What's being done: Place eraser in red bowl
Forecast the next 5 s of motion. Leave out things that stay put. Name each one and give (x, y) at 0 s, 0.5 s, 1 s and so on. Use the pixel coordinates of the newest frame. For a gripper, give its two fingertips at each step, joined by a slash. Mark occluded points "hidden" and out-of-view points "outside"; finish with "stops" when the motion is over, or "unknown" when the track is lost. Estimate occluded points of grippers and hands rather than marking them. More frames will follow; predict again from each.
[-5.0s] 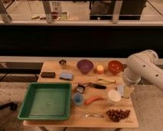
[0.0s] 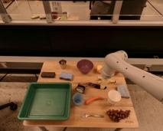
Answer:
robot's right gripper: (101, 86)/(99, 71) (101, 86)/(99, 71) (100, 86)/(98, 71) (88, 86)/(85, 70) (74, 83)/(71, 67) (64, 81)/(61, 65) (64, 80)/(61, 65) (60, 80)/(56, 64) (57, 80)/(53, 65) (56, 78)/(53, 64) (54, 78)/(50, 63)

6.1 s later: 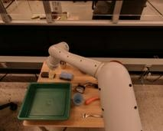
robot's right gripper: (49, 78)/(45, 63) (49, 77)/(44, 64) (48, 78)/(44, 65) (48, 78)/(43, 65) (46, 77)/(42, 66) (46, 77)/(42, 66) (45, 76)/(42, 66) (46, 79)/(41, 66) (47, 79)/(43, 67) (49, 80)/(47, 68) (51, 80)/(49, 69)

